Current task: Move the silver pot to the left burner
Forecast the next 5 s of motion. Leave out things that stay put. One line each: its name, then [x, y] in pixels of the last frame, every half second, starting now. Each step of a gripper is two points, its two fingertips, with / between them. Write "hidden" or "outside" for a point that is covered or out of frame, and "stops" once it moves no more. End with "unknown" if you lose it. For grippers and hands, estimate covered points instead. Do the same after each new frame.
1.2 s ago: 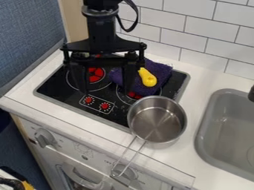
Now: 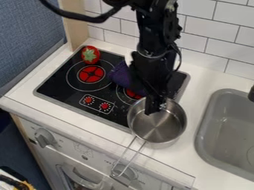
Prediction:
silver pot: [155, 125] [156, 125] [156, 125] [156, 125] [150, 115] [135, 95] [109, 85] [99, 84] [89, 83] [81, 82] [80, 83]
black robot gripper: [138, 96]/[148, 114] [139, 100]/[149, 115] [140, 105]/[150, 115] [140, 108]/[148, 114] [131, 102]/[135, 104] [109, 89]/[114, 90] [78, 89]/[85, 88] [70, 92]/[77, 89] [63, 94]/[69, 90] [56, 93]/[65, 89] [54, 81]/[73, 81]

